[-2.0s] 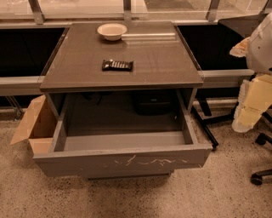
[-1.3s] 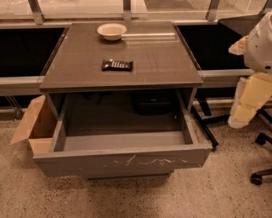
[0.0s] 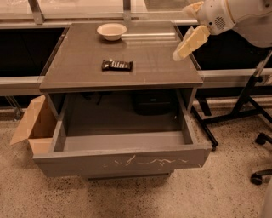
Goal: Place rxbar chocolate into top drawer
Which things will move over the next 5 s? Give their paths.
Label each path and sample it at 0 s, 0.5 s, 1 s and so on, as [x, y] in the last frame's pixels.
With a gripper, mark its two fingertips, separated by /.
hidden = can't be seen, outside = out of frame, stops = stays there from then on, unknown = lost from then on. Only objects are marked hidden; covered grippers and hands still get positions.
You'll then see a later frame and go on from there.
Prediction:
robot gripper with yellow fingers: [176, 58]/[184, 11] [169, 58]/[176, 12] [150, 57]/[158, 18] [134, 57]/[142, 21] [122, 57]/[131, 25] [114, 61]/[124, 30] [110, 66]/[119, 36] [110, 70]/[119, 40] [108, 73]/[117, 43] [110, 78]/[118, 49] [110, 79]/[117, 56]

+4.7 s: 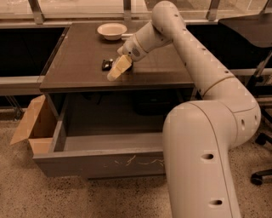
black rxbar chocolate bar: [117, 66] [117, 67] [114, 68] [111, 69] [105, 68] [99, 68] [89, 79] [80, 95] [77, 112] [76, 126] [79, 133]
robot gripper with yellow fingers: [110, 79]/[118, 51] [110, 78]/[116, 58] [108, 76]/[112, 61] [105, 73]/[107, 63] [101, 70]/[102, 61] [94, 70]/[95, 60] [85, 82]/[85, 72] [76, 99]/[76, 88] [72, 115]/[73, 105] [71, 129]/[72, 120] [73, 138]/[75, 128]

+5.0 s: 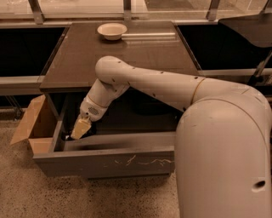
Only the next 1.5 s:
black rxbar chocolate bar: [79, 133] [79, 135] [79, 139] [79, 145]
robot gripper with yellow fingers: [73, 138]/[75, 128] [73, 139]/[75, 128] [76, 143]/[80, 123] [81, 146]/[88, 117]

